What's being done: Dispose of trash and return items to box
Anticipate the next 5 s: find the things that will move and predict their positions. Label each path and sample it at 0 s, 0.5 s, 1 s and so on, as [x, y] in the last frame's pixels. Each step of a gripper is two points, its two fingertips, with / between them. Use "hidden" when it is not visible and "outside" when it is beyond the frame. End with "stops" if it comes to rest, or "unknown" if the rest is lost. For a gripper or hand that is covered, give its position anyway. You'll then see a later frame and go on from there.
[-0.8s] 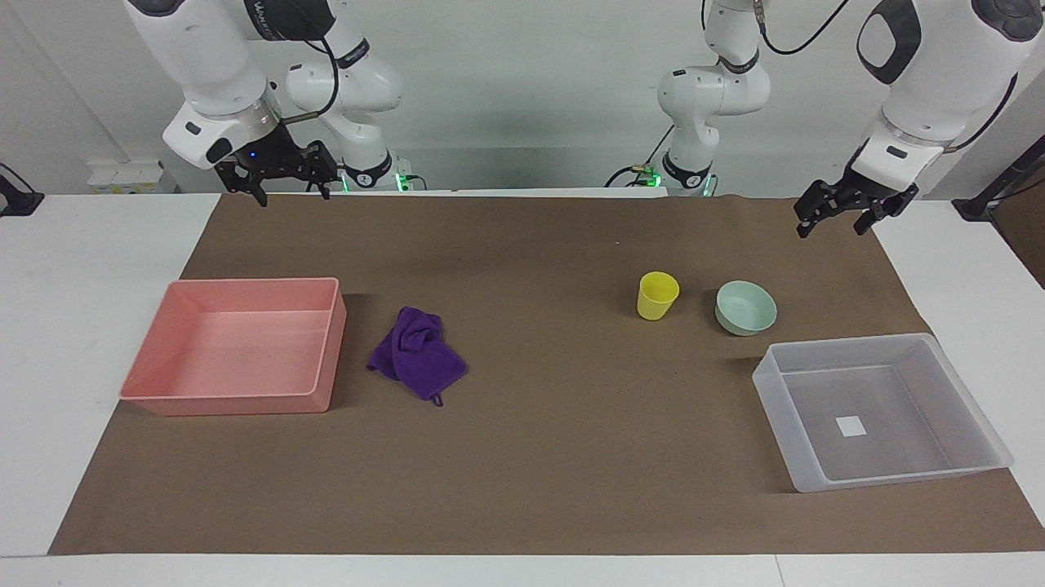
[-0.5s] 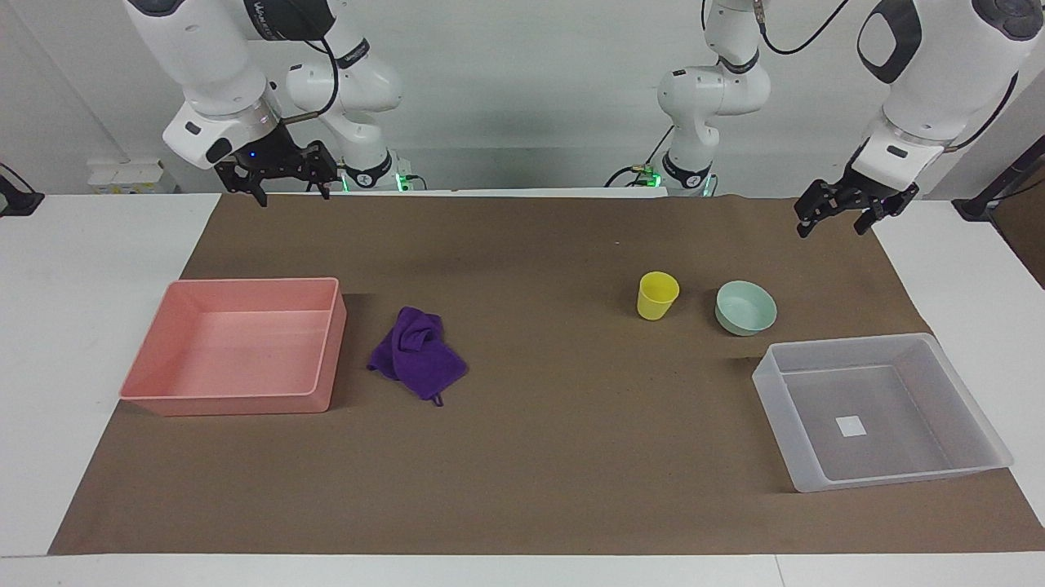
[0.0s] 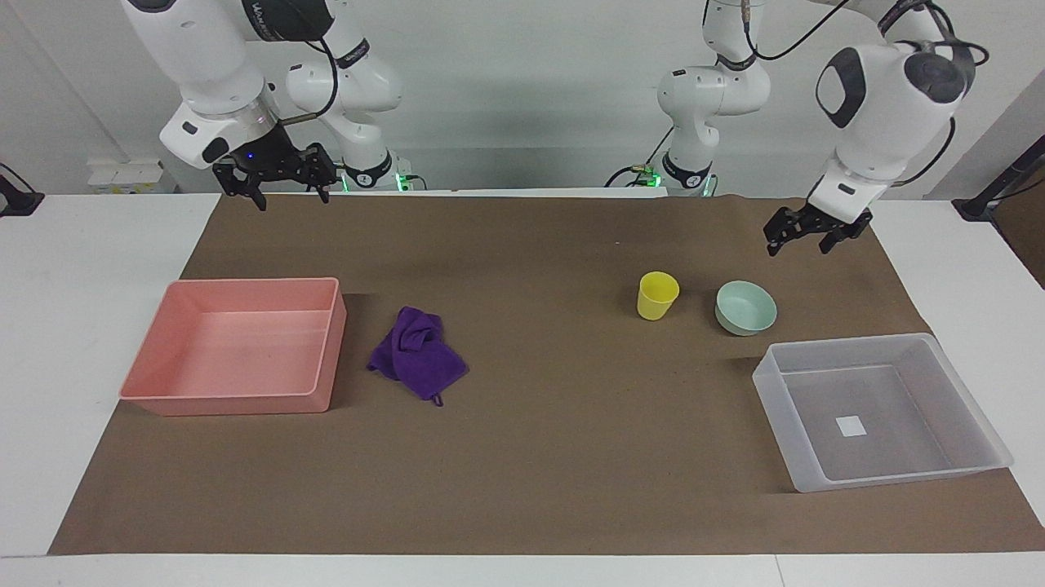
purple cloth: [416, 354] [416, 354] [416, 354] [416, 355] [413, 354] [376, 328] [309, 305] [286, 316] [283, 335] stops
pale green bowl: [745, 308] [744, 308] [732, 300] [754, 294] [835, 341] [842, 404] [836, 414] stops
yellow cup: [656, 295] [656, 295] [656, 295] [656, 295] [656, 295] [656, 295] [656, 295] [656, 295] [656, 295] [662, 297] [750, 317]
robot's left gripper: [775, 253]/[823, 250] [733, 291]/[771, 287] [744, 296]/[750, 296] [765, 288]/[767, 287] [872, 325]/[874, 325] [860, 407]/[862, 406] [851, 369]/[881, 363] [696, 285]/[739, 280] [660, 292]/[697, 287] [674, 296]/[678, 296] [762, 312]/[764, 311]
robot's right gripper: [267, 206]/[324, 199] [320, 268]/[372, 256] [384, 351]/[429, 337] [406, 364]/[427, 357] [406, 353]/[411, 352] [367, 319]/[372, 318] [294, 295]/[299, 294] [263, 318]/[268, 317] [268, 325]/[284, 322] [251, 311]/[300, 302] [266, 260]/[320, 254]

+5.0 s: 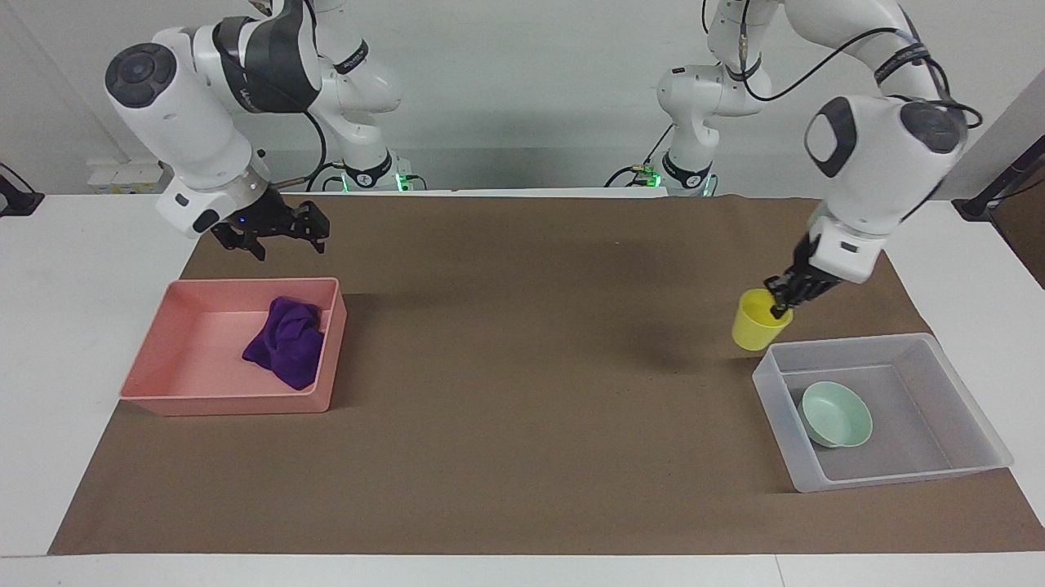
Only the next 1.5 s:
yellow cup: [759, 320] [828, 383] [840, 408] [839, 411]
robot's left gripper: [777, 315]/[779, 315] [868, 385]/[869, 384] [840, 405]/[856, 399] [844, 294]/[896, 285]
robot's right gripper: [266, 256]/[320, 249] [253, 208]/[310, 201] stops

